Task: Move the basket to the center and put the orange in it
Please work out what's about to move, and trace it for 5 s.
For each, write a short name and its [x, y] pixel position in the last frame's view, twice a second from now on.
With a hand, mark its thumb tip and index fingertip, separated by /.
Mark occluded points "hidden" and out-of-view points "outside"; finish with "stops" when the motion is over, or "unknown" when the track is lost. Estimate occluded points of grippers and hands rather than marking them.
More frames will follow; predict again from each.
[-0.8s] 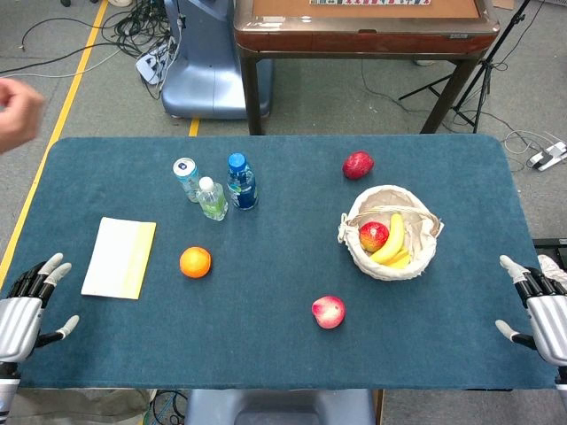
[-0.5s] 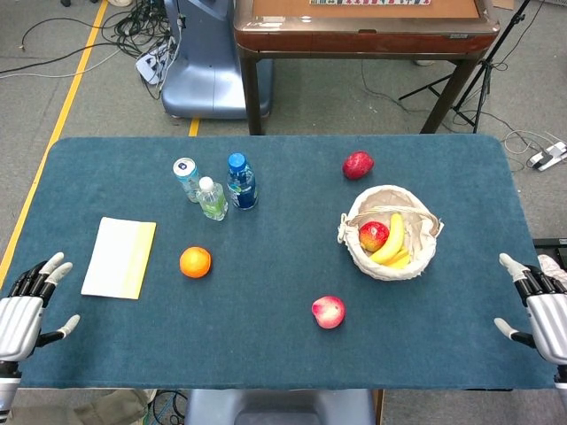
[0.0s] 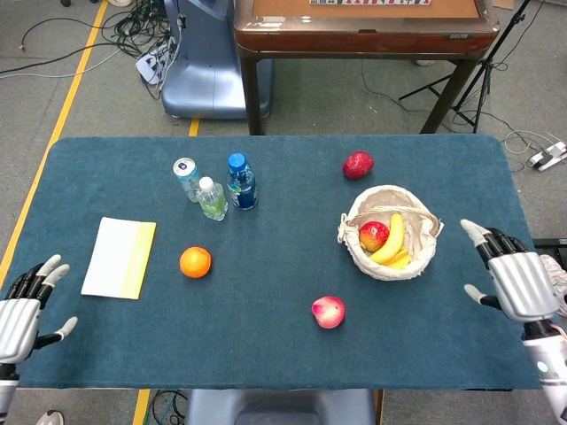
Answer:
cloth-lined wicker basket: [391, 233] [391, 233] [395, 235] [377, 235] [322, 231] [287, 225] [270, 226] stops
red-yellow apple: [374, 236] [374, 236] [379, 239] [361, 238] [307, 235] [275, 230] [261, 231] stops
bunch of yellow bananas: [392, 244] [392, 244] [397, 249] [380, 250] [327, 245] [295, 239] [277, 239] stops
left robot hand: [75, 319]/[68, 267] [72, 320]/[65, 267] [68, 320]/[61, 268] [67, 321]/[59, 269] [66, 321]/[58, 269] [61, 322]/[53, 270] [60, 322]/[51, 270] [71, 311]/[66, 259] [117, 304]/[123, 252] [150, 295]/[160, 244] [176, 287]/[184, 239]
right robot hand: [466, 287]/[462, 222] [401, 248]/[392, 187] [388, 239]/[389, 200] [364, 229]/[373, 205] [314, 221]/[323, 197] [277, 216]/[286, 194] [270, 227]/[264, 184] [297, 227]/[289, 169] [384, 226]/[377, 163] [423, 239]/[423, 174] [434, 243]/[435, 177]

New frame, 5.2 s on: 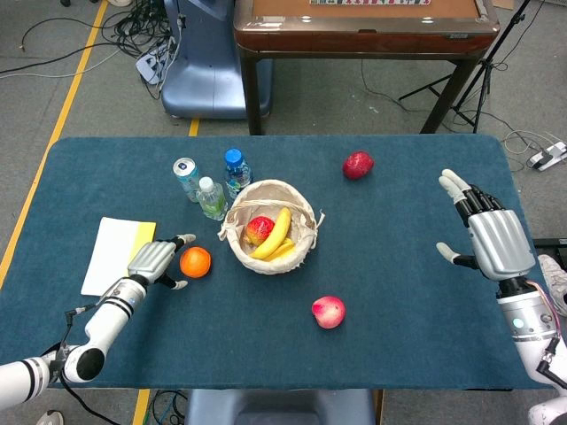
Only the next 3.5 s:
orange: [195, 262] [195, 258] [179, 250] [193, 246] [228, 251] [244, 241] [263, 209] [269, 203]
left robot hand: [186, 283]/[194, 237] [194, 274]/[195, 239] [178, 267]/[178, 231] [192, 267]/[194, 225] [224, 271]/[235, 228] [234, 264]/[241, 214] [210, 260]/[212, 205] [143, 275]/[137, 221]
right robot hand: [439, 245]/[440, 179] [446, 245]/[449, 179] [449, 248]/[454, 182] [443, 251]/[447, 187] [443, 252]/[447, 187] [444, 252]/[449, 188] [453, 255]/[458, 190] [472, 272]/[476, 212]

